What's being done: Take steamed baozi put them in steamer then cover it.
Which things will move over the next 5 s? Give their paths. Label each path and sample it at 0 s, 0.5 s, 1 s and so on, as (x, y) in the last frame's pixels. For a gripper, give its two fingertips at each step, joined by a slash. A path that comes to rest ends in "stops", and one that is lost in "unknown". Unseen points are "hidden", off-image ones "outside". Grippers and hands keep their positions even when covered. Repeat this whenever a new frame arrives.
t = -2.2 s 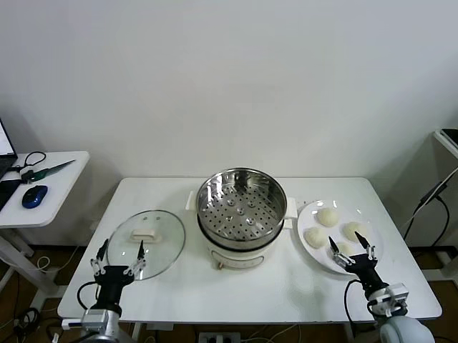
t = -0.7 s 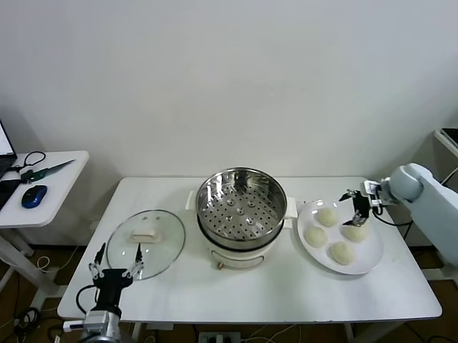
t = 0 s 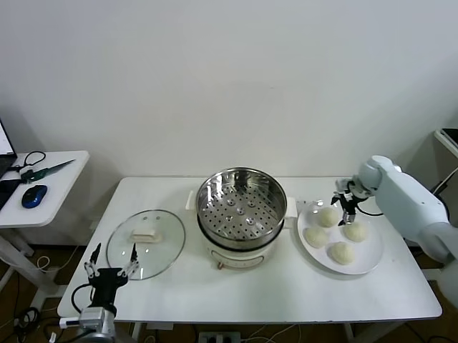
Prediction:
white baozi: (328, 217) (328, 217) (327, 217) (328, 204) (293, 167) (255, 167) (245, 177) (243, 187) (242, 193) stops
robot's left gripper: (100, 243)/(134, 243) (101, 244)/(134, 244) (101, 246)/(135, 246) (101, 248)/(135, 248) (102, 250)/(136, 251) (100, 252)/(134, 252) (98, 255)/(132, 254) (99, 256)/(133, 255) stops
robot's right gripper: (332, 207)/(338, 229) (328, 210)/(334, 230) (328, 211)/(333, 229) (321, 189)/(329, 207) (276, 154)/(291, 169) (238, 168)/(259, 174) (234, 187)/(255, 188) (230, 195)/(255, 195) (235, 181)/(260, 182) (274, 170)/(293, 190) (312, 201)/(322, 224)

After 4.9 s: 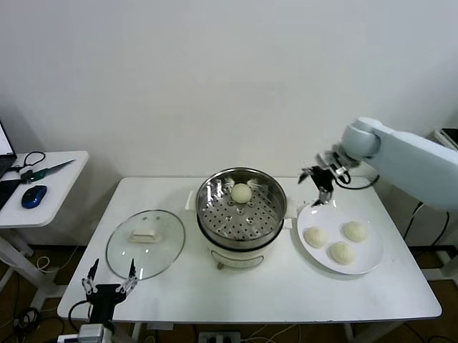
white baozi: (316, 237) (316, 237) (316, 237) (315, 235) (313, 216) (293, 182) (254, 172) (228, 198) (222, 212) stops
robot's right gripper: (308, 194)/(318, 217) (320, 221)/(328, 244) (316, 227)/(323, 249) (315, 229)/(320, 248) (315, 206)/(319, 225) (288, 160)/(292, 180) (244, 170)/(248, 190) (224, 196)/(228, 216) (221, 201)/(227, 224) (236, 186)/(243, 210) (289, 183)/(297, 208)

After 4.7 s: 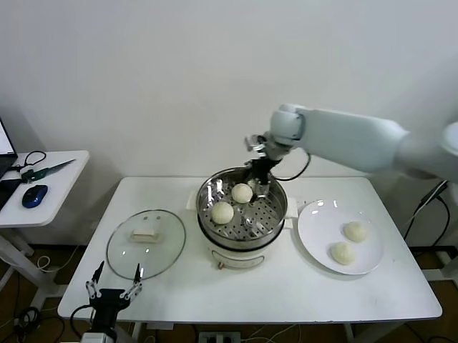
white baozi: (342, 252) (342, 252) (342, 252) (342, 252) (342, 252) (340, 245) (329, 206) (304, 206) (275, 216) (246, 226) (245, 229)
robot's right gripper: (254, 180)/(262, 204) (313, 193)/(321, 218) (341, 228)/(350, 253) (340, 242)/(350, 266) (340, 243)/(350, 265) (339, 241)/(349, 261) (322, 197)/(338, 213) (275, 167)/(297, 177) (241, 201)/(264, 203) (235, 228)/(260, 228) (234, 226)/(262, 225)

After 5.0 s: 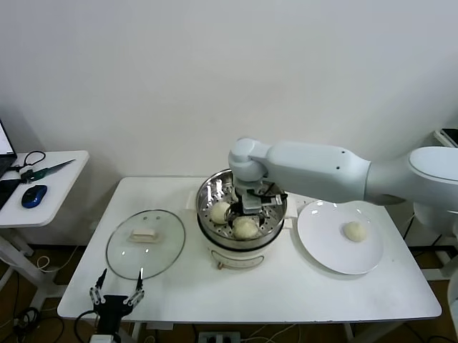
white baozi: (355, 231) (355, 231) (355, 231) (355, 231) (355, 231) (355, 231) (355, 230) (351, 221) (324, 185) (280, 169) (262, 189)
robot's left gripper: (107, 268)/(140, 270) (106, 264)/(139, 267) (105, 264)/(139, 266) (105, 267)/(138, 270) (106, 268)/(140, 270) (107, 268)/(140, 271) (107, 268)/(140, 271) (107, 269)/(140, 272) (113, 266)/(147, 269) (122, 266)/(155, 270) (121, 266)/(154, 269)
robot's right gripper: (234, 226)/(262, 225) (252, 190)/(278, 200) (304, 176)/(318, 199) (345, 201)/(354, 224) (359, 218)/(366, 241) (357, 222)/(363, 244) (356, 225)/(362, 245) (355, 217)/(360, 236) (322, 173)/(325, 192) (274, 160)/(277, 180) (263, 184)/(268, 203)

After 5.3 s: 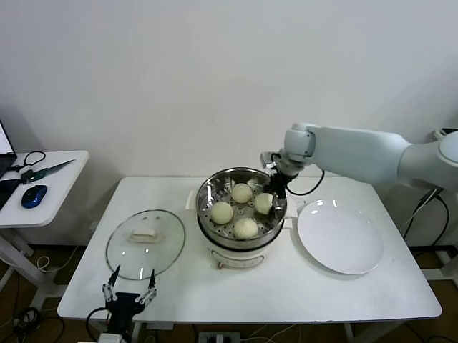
robot's left gripper: (120, 265)/(153, 268) (122, 263)/(154, 266) (123, 261)/(156, 265) (119, 257)/(152, 261) (116, 250)/(150, 255) (113, 235)/(145, 245) (135, 228)/(147, 246) (146, 222)/(148, 239) (146, 215)/(146, 232) (146, 212)/(147, 226) (147, 217)/(147, 222)
robot's right gripper: (267, 196)/(272, 216) (265, 196)/(270, 218) (265, 186)/(271, 208) (262, 159)/(262, 184) (282, 136)/(267, 157) (322, 150)/(299, 163) (350, 182)/(325, 190) (364, 201)/(338, 207) (364, 209)/(338, 216) (362, 214)/(336, 221) (361, 216)/(335, 223)

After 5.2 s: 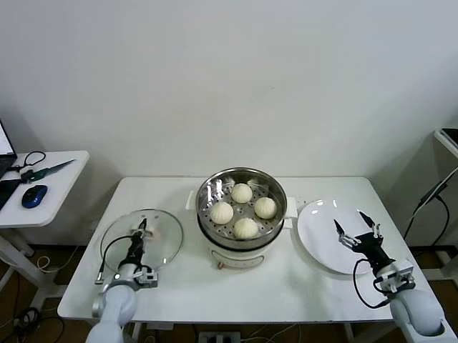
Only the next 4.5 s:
glass lid with white handle: (142, 243) (131, 238) (126, 226) (152, 214) (198, 206) (237, 200) (242, 203) stops
robot's left gripper: (146, 218)/(146, 220) (134, 212)/(135, 213) (120, 199)/(121, 200) (152, 184)/(153, 186) (205, 173)/(205, 175) (237, 171)/(237, 173) (243, 175)/(243, 177) (243, 175)/(243, 177) stops
robot's right gripper: (360, 216)/(334, 224) (362, 214)/(336, 221) (363, 211)/(337, 219) (362, 212)/(336, 220) (369, 216)/(343, 224) (372, 219)/(347, 227) (372, 221)/(346, 228) stops

